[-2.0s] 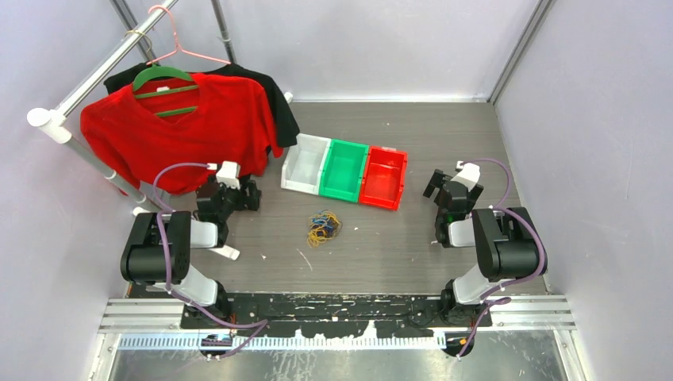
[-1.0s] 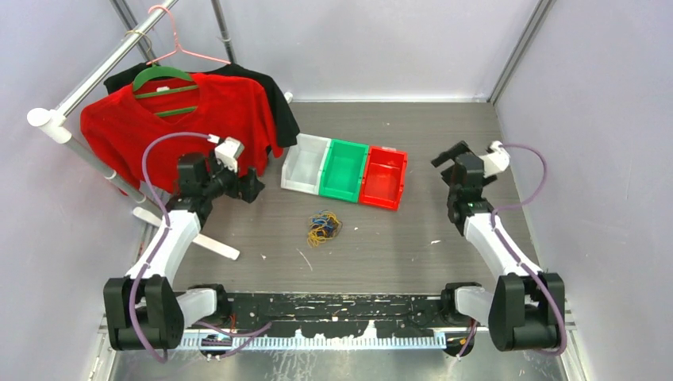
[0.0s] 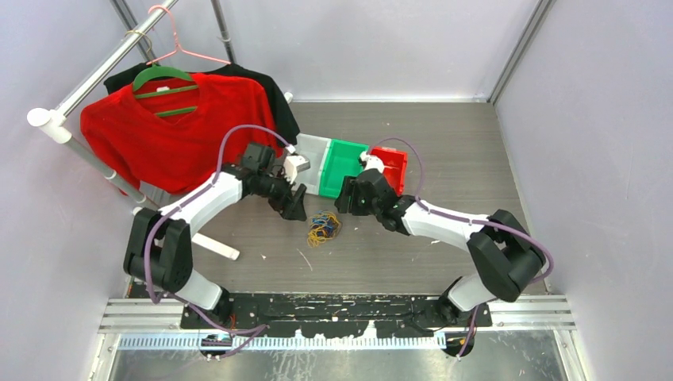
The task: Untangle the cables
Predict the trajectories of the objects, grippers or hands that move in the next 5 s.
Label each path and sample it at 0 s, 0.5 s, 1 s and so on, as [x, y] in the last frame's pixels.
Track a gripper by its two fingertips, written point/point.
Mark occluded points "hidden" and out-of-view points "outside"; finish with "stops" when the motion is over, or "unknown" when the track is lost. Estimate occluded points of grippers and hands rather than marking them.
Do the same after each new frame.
yellow cable: [321, 232] [321, 232] [320, 232] [318, 234] [315, 235] [312, 235] [328, 228] [339, 236] [335, 244] [327, 251] [323, 249]
yellow cable: [324, 228] [324, 228] [323, 229] [319, 230] [316, 232] [312, 232] [327, 226] [338, 233] [334, 241] [327, 249] [323, 248]
blue cable: [321, 223] [321, 223] [320, 223] [317, 223] [313, 223] [306, 223] [319, 214] [323, 210] [312, 215] [297, 233] [287, 246]
blue cable: [326, 226] [326, 226] [325, 226] [321, 227] [316, 227] [309, 227] [325, 226] [339, 235] [335, 242] [327, 249] [322, 249]
brown cable: [327, 229] [327, 229] [326, 230] [322, 230] [317, 231] [311, 231] [323, 226] [334, 234] [332, 240] [324, 247] [320, 247]
robot's left gripper: [295, 205]/[306, 218] [314, 211]/[320, 218] [320, 214]/[320, 215] [314, 208]/[314, 208] [310, 210]/[311, 210] [313, 210]/[313, 210] [310, 196]/[311, 196] [297, 178]/[297, 179] [297, 197]/[298, 198] [286, 204]/[286, 205] [267, 218]/[278, 237]
robot's right gripper: [336, 203]/[352, 204] [345, 201]/[360, 202] [349, 203]/[361, 204] [335, 204]/[356, 203] [318, 212]/[338, 206] [304, 210]/[323, 203] [308, 212]/[326, 208] [326, 221]/[341, 220] [309, 211]/[330, 204] [311, 225]/[329, 216] [316, 230]/[332, 223]

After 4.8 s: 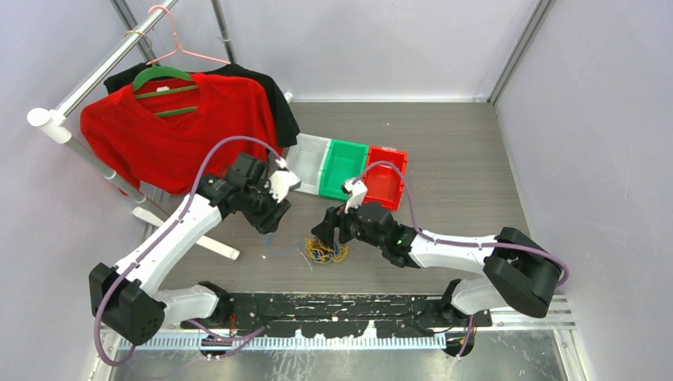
yellow cable: [327, 251] [317, 247] [308, 244] [298, 241] [277, 232] [273, 230] [271, 229] [267, 227] [264, 226] [277, 223] [290, 220]
yellow cable: [327, 249] [317, 246] [308, 242] [298, 239] [301, 236] [299, 234] [292, 231] [267, 245] [277, 262] [278, 259] [280, 257]
blue cable: [286, 245] [288, 248] [290, 251] [292, 254] [297, 261] [299, 257] [284, 250] [259, 254] [249, 258] stops
blue cable: [327, 251] [316, 247] [304, 243] [293, 239] [297, 244] [293, 237] [291, 237] [271, 251] [283, 260] stops
brown cable: [324, 248] [314, 244] [304, 240] [295, 236] [295, 234] [294, 231] [291, 233] [268, 250] [282, 269] [281, 265] [281, 261]
robot's left gripper: [267, 217]/[276, 228] [282, 229]/[288, 247] [300, 242]/[303, 250] [301, 228]/[302, 229] [299, 229]/[300, 230] [301, 227]/[301, 228] [292, 219]/[292, 220] [248, 215]/[249, 216] [238, 226]/[239, 227] stops
robot's right gripper: [313, 230]/[330, 222] [323, 224]/[338, 220] [328, 220]/[344, 217] [320, 225]/[338, 219] [305, 229]/[322, 219] [299, 230]/[315, 222] [307, 224]/[323, 219] [312, 203]/[330, 198] [267, 216]/[283, 207] [262, 226]/[269, 222] [294, 218]/[294, 218]

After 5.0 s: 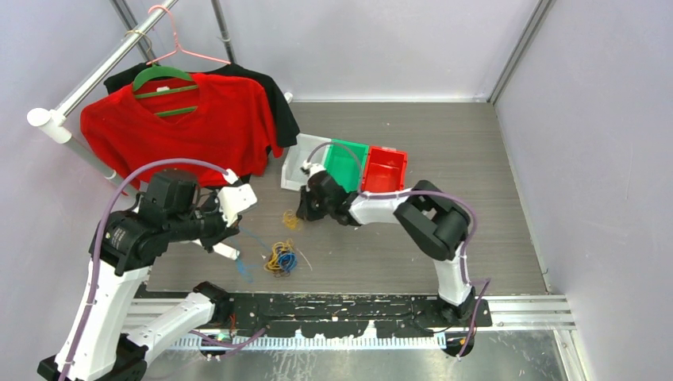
yellow cable: [291, 220] [295, 220] [299, 219] [322, 183] [332, 178] [334, 181] [331, 184] [325, 184] [318, 173] [311, 178] [304, 184]
yellow cable: [280, 257] [266, 257] [253, 257] [263, 252] [312, 234] [319, 242] stops
blue cable: [253, 258] [250, 258] [247, 259] [273, 238] [302, 228] [327, 255] [332, 264] stops
blue cable: [286, 260] [268, 263] [252, 265] [268, 251] [308, 238] [314, 241] stops
brown cable: [281, 261] [265, 262] [251, 263] [259, 257] [305, 234] [313, 239] stops
robot's left gripper: [240, 227]/[240, 228] [237, 225]/[238, 226] [243, 223]/[244, 223] [271, 203]/[272, 204] [297, 188]/[298, 189] [295, 196]/[309, 222] [304, 171]/[312, 177] [315, 179]/[317, 180] [297, 165]/[298, 166] [288, 161]/[288, 162] [286, 174]/[287, 175]
robot's right gripper: [296, 216]/[296, 216] [306, 208]/[308, 207] [302, 213]/[306, 212] [325, 178]/[325, 178] [343, 164]/[343, 164] [344, 171]/[344, 171] [339, 175]/[339, 175] [328, 171]/[328, 171] [337, 168]/[337, 168] [349, 162]/[353, 160] [316, 169]/[336, 153]

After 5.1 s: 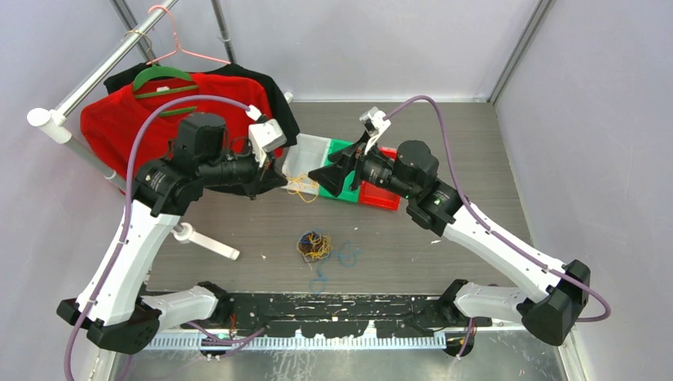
yellow cable: [303, 187] [301, 190] [306, 189] [364, 149] [379, 166] [385, 172] [385, 173] [385, 173] [385, 173] [385, 173] hidden
yellow cable: [318, 246] [318, 246] [318, 246] [318, 246] [318, 246] [318, 246] [318, 246] [316, 242] [310, 230] [302, 231] [295, 241]
blue cable: [332, 264] [332, 264] [332, 264] [332, 264] [332, 264] [332, 264] [332, 264] [332, 265] [333, 262] [341, 229] [339, 172]
blue cable: [312, 243] [312, 243] [312, 243] [312, 243] [312, 243] [312, 243] [312, 243] [312, 240] [307, 230] [301, 227] [292, 236]
brown cable: [311, 243] [311, 243] [311, 243] [311, 243] [311, 243] [311, 243] [311, 243] [309, 240] [302, 231] [295, 232] [286, 243]
robot's left gripper: [287, 179]/[288, 180] [290, 184]/[290, 185] [290, 188]/[291, 188] [279, 184]/[296, 210] [277, 198]/[294, 221] [281, 216]/[296, 235] [297, 228]/[309, 245] [303, 233]/[309, 238] [298, 222]/[299, 224] [290, 225]/[291, 227] [285, 233]/[286, 235]
robot's right gripper: [309, 173]/[327, 157] [301, 181]/[311, 168] [306, 172]/[306, 171] [371, 143]/[371, 143] [390, 158]/[403, 157] [383, 150]/[406, 149] [341, 240]/[360, 226] [329, 254]/[341, 235] [337, 254]/[340, 251] [340, 205]/[340, 205] [342, 143]/[342, 143]

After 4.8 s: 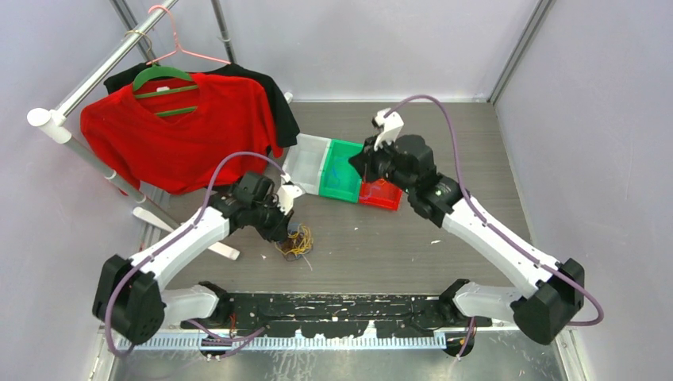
yellow cable: [298, 241] [288, 240] [282, 240] [282, 240] [283, 241] [283, 241] [286, 240] [290, 240] [293, 245] [291, 248] [288, 248]
blue cable: [347, 177] [320, 161] [300, 152] [302, 157] [305, 161] [312, 164] [319, 164] stops
blue cable: [296, 237] [286, 235] [279, 234] [279, 234] [280, 234] [280, 234] [283, 233] [288, 234] [292, 242] [289, 248] [284, 250]
brown cable: [289, 243] [280, 242] [273, 241] [274, 241] [274, 242] [275, 242] [278, 241] [282, 241] [285, 246] [285, 249] [283, 251]
white bin: [305, 163] [305, 163] [305, 163] [306, 164] [307, 164] [314, 165] [321, 166] stops
green bin: [344, 170] [344, 170] [344, 171] [345, 171] [346, 172] [353, 174] [360, 174] stops
red bin: [384, 178] [384, 178] [384, 178] [385, 178] [386, 179] [394, 180] [401, 181] stops
robot's left gripper: [285, 235]/[286, 237] [277, 236]/[279, 238] [270, 234]/[271, 236] [271, 235]/[272, 237] [272, 232]/[273, 234] [272, 234]/[273, 235] [274, 231]/[275, 233] [280, 230]/[281, 231] [283, 235]/[284, 236] [281, 233]/[282, 236] [276, 225]/[280, 231]
robot's right gripper: [350, 160]/[350, 160] [321, 138]/[321, 138] [300, 138]/[300, 138] [303, 152]/[316, 151] [324, 158]/[341, 157] [335, 160]/[340, 160] [338, 168]/[356, 166] [308, 209]/[322, 196] [291, 227]/[299, 213] [292, 208]/[292, 208] [293, 212]/[302, 202]

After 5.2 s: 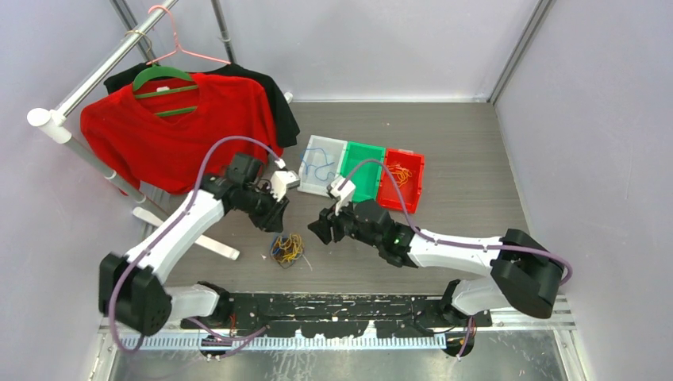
yellow cable: [288, 248] [288, 248] [289, 249] [289, 246] [290, 237] [289, 233] [289, 234] [301, 237] [286, 252] stops
blue cable: [284, 249] [284, 249] [284, 249] [286, 244] [287, 229] [287, 221] [285, 220] [285, 219] [286, 224] [298, 228] [311, 233]
brown cable: [284, 252] [284, 252] [284, 252] [284, 248] [285, 235] [284, 229] [281, 233] [280, 243] [272, 245] [276, 242] [280, 239]
robot's left gripper: [278, 225]/[282, 229] [276, 230]/[279, 233] [272, 230]/[277, 237] [276, 238]/[277, 238] [282, 209]/[282, 209] [284, 216]/[284, 217] [285, 214]/[286, 214] [279, 207]/[280, 208] [283, 207]/[284, 208] [284, 209]/[284, 210] [277, 209]/[278, 209]
robot's right gripper: [308, 225]/[319, 215] [323, 221]/[335, 212] [324, 220]/[336, 212] [330, 212]/[338, 207] [315, 210]/[329, 201] [288, 217]/[302, 204] [301, 218]/[302, 217] [324, 225]/[325, 225] [286, 210]/[301, 195] [283, 211]/[285, 209] [325, 222]/[326, 222]

